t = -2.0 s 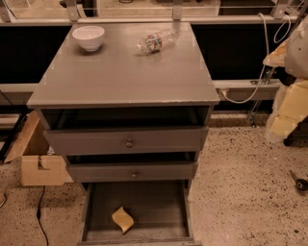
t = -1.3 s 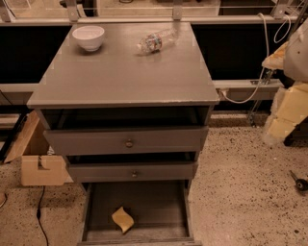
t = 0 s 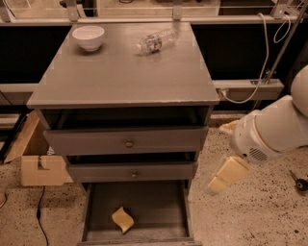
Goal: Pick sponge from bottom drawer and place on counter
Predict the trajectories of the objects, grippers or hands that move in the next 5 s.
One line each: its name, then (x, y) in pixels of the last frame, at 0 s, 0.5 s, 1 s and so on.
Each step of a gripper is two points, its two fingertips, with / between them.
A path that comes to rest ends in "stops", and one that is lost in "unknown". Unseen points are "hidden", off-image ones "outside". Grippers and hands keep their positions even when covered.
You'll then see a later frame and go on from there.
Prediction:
robot gripper: (210, 193)/(220, 128) (194, 216)/(207, 159) (172, 237)/(180, 186) (159, 237)/(169, 189) (159, 237)/(168, 190) (151, 238)/(163, 196) (143, 234)/(157, 197) (135, 231)/(152, 197) (127, 231)/(145, 200) (121, 232)/(138, 203) (117, 231)/(135, 205)

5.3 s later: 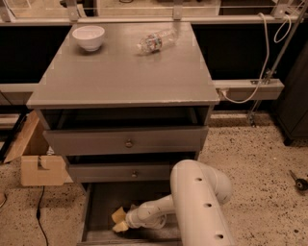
yellow sponge: (123, 220) (125, 217) (128, 211) (129, 201) (140, 185) (141, 186) (147, 186) (153, 182) (156, 171) (160, 159) (161, 134)
robot gripper: (115, 230)/(132, 206) (119, 224)/(130, 209) (124, 217)/(132, 205) (125, 208)/(133, 194) (139, 193)/(143, 178) (139, 194)/(144, 179) (145, 194)/(150, 178) (151, 191)/(157, 174) (154, 181)/(161, 162) (158, 171)/(166, 151) (159, 147)/(167, 124)

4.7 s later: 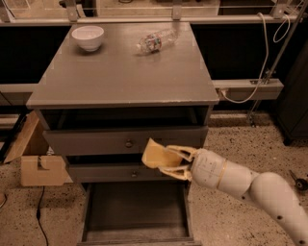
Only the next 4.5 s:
yellow sponge: (161, 156) (162, 123) (146, 78) (146, 74) (145, 68) (145, 61) (147, 61) (151, 63) (153, 65) (154, 67)
robot gripper: (159, 168)/(167, 148) (159, 136)/(167, 113) (143, 92)/(148, 67) (142, 87)/(148, 62) (142, 79)/(149, 57) (142, 70)/(149, 52) (144, 68)/(152, 53) (148, 67)/(156, 53) (150, 71)/(162, 48) (151, 77)/(169, 40)

